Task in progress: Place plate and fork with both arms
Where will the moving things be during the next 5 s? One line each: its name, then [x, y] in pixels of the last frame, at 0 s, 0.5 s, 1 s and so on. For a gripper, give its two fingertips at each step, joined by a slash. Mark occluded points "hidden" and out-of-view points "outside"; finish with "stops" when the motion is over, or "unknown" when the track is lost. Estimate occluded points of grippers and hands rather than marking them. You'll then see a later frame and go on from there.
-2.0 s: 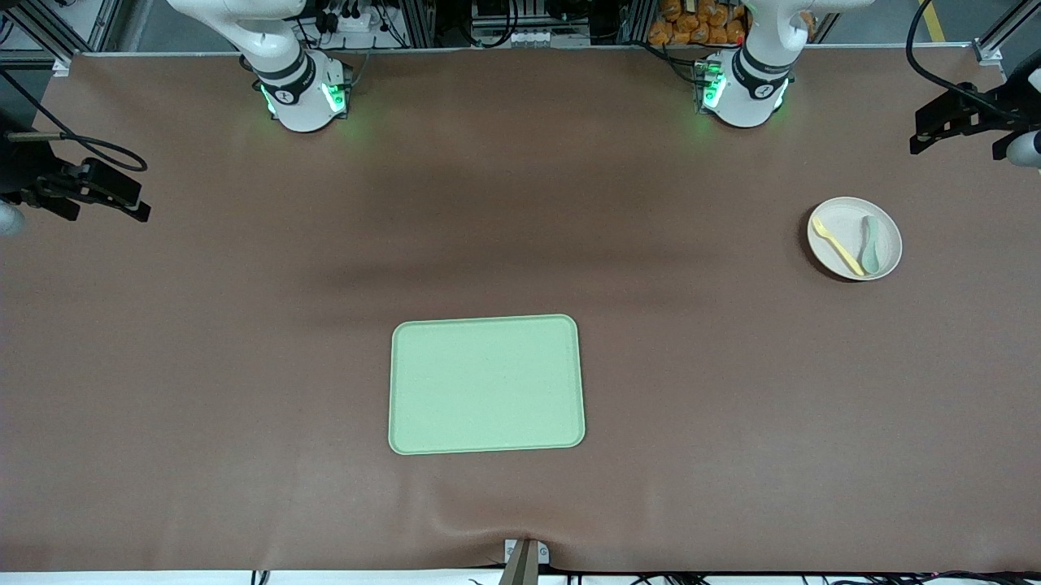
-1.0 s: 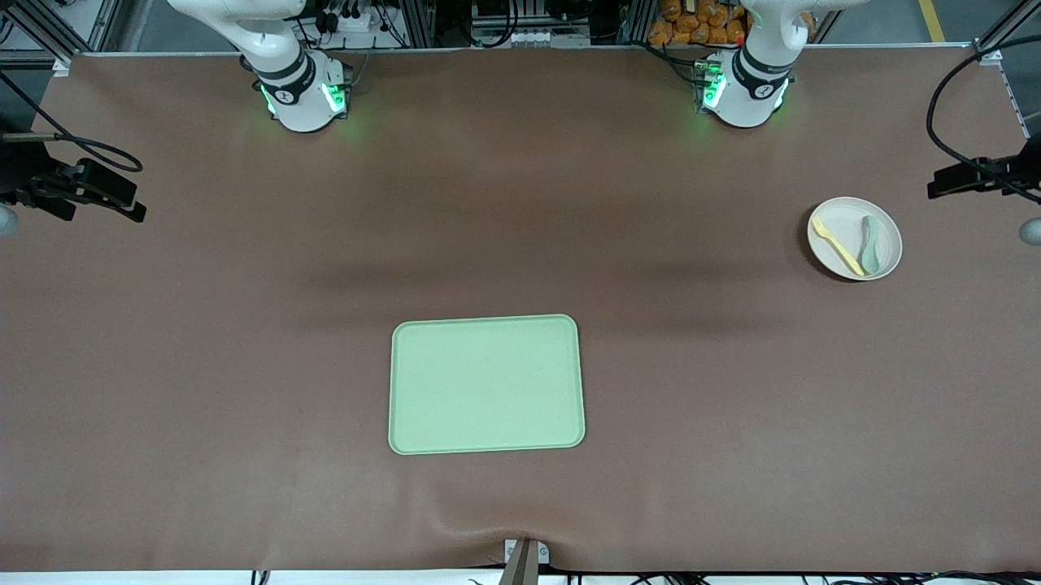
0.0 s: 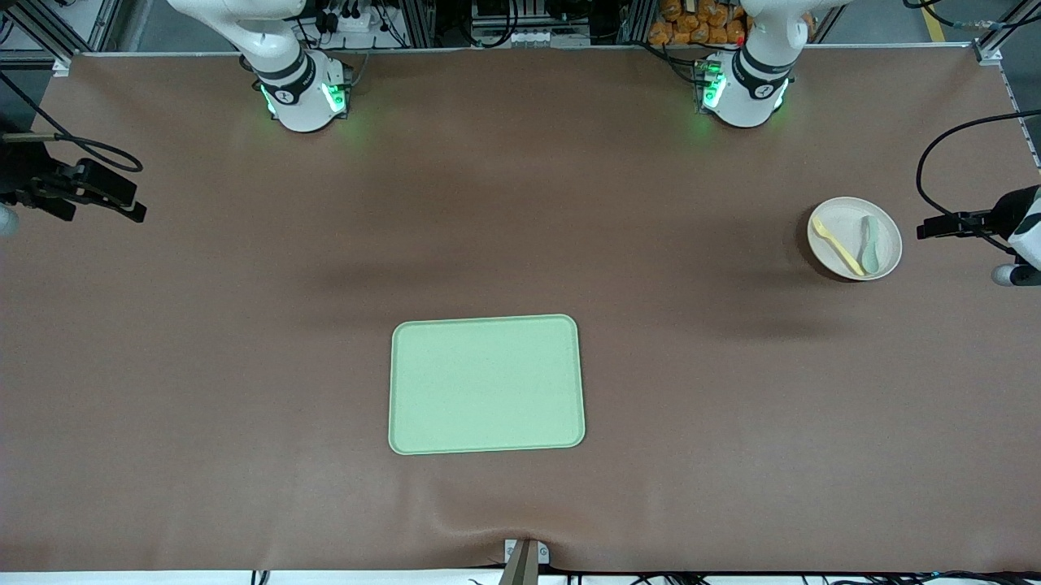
robot's left gripper: [921, 234]/[975, 232] [914, 242]/[963, 241] [899, 246]/[946, 245] [895, 247]/[942, 246] [885, 247]/[931, 246] [876, 251]/[918, 254] [891, 245]/[929, 251] [894, 240]/[930, 248] [888, 246]/[913, 252] [897, 250]/[902, 252] [906, 259]/[908, 260]

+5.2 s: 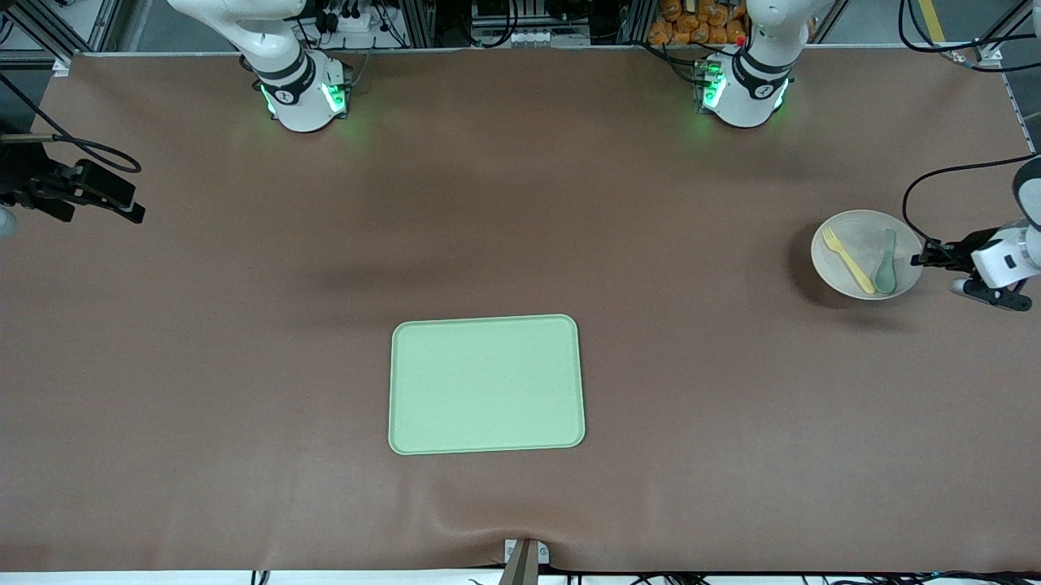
round off-white plate: [867, 255] [867, 267] [851, 288] [707, 337] [595, 354] [498, 366] [502, 377] [499, 381] stops
yellow fork: [849, 262] [848, 276] [833, 297] [692, 349] [582, 364] [487, 376] [491, 385] [488, 386] [489, 392] stops
grey-green spoon: [887, 263] [888, 276] [875, 295] [732, 341] [619, 355] [521, 366] [525, 376] [520, 381] [516, 373] stops
robot's left gripper: [916, 262]/[919, 263] [919, 274]/[921, 274] [903, 291]/[906, 291] [757, 331]/[760, 331] [609, 346]/[611, 346] [541, 354]/[544, 354] [544, 364]/[546, 364] [538, 371]/[546, 371] [539, 389]/[579, 387] [627, 379]/[675, 375] [828, 307]/[889, 305]
robot's right gripper: [74, 216]/[140, 217] [74, 216]/[140, 217] [75, 216]/[140, 217] [76, 216]/[141, 217] [76, 216]/[141, 217] [76, 217]/[141, 218] [87, 230]/[150, 231] [92, 234]/[154, 235] [117, 240]/[177, 239] [222, 280]/[279, 269] [293, 303]/[350, 284]

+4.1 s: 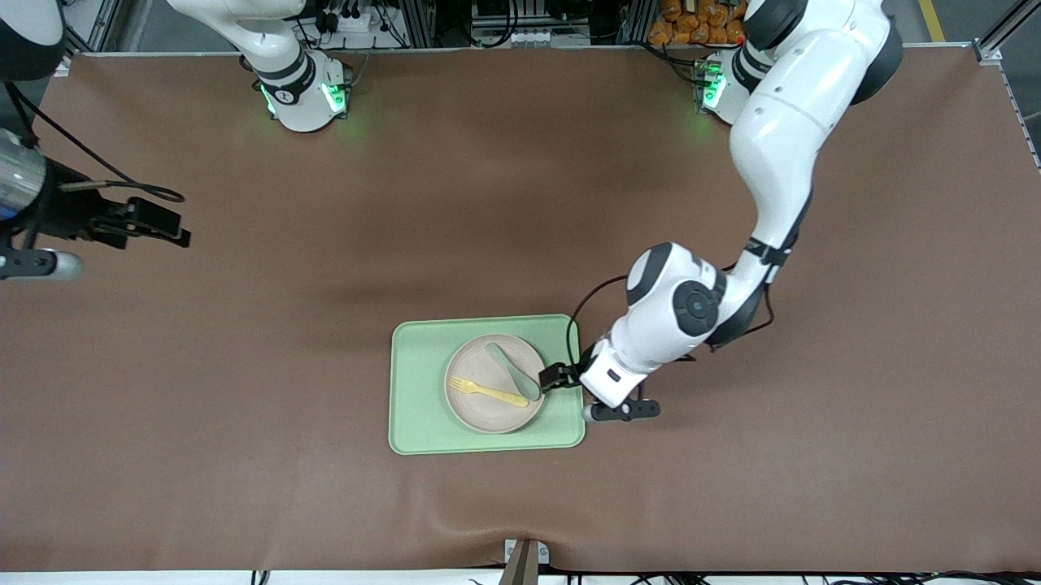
robot's left gripper: [544, 389]/[586, 387] [645, 377]/[693, 373] [844, 296]/[907, 293] [881, 244]/[952, 245] [904, 191]/[979, 191] [891, 178]/[963, 178] [890, 177]/[962, 178] [892, 178]/[964, 179] [894, 179]/[966, 179] [894, 179]/[966, 179] [903, 176]/[976, 184]
robot's right gripper: [128, 243]/[186, 241] [229, 283]/[286, 271] [307, 308]/[365, 287] [381, 364]/[432, 336] [424, 404]/[464, 367] [460, 411]/[490, 377] [467, 410]/[491, 380] [472, 408]/[494, 379] stops

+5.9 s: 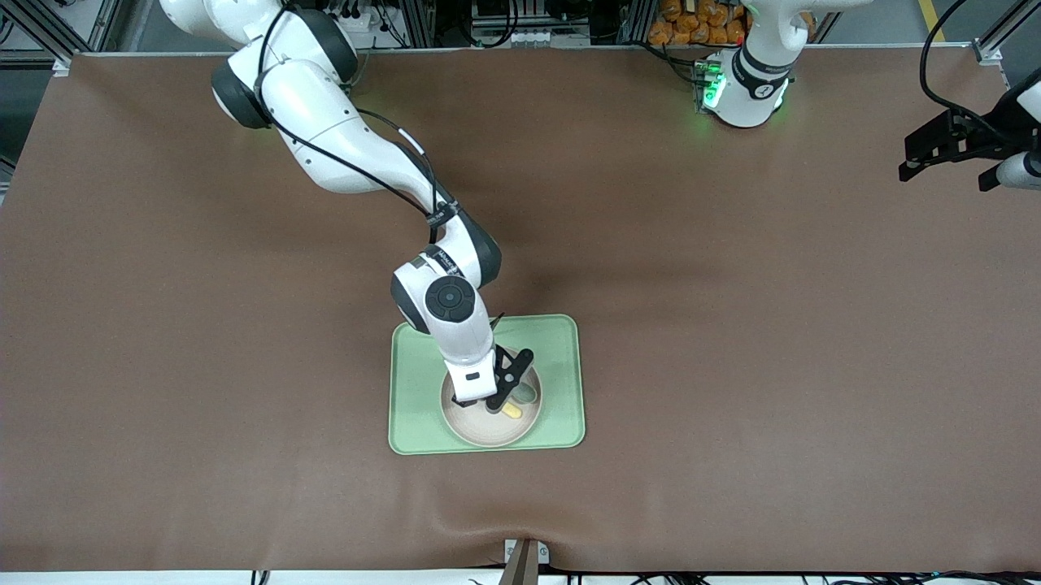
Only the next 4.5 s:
yellow fork: [488, 397] [475, 401] [461, 405] [415, 409] [418, 398] stops
robot's right gripper: [482, 397]/[487, 390] [481, 399]/[486, 392] [449, 407]/[456, 400] [401, 410]/[409, 407] [409, 395]/[418, 393] [412, 394]/[423, 393] [384, 389]/[419, 386] [286, 385]/[337, 388] [215, 329]/[272, 335] [129, 250]/[195, 258]

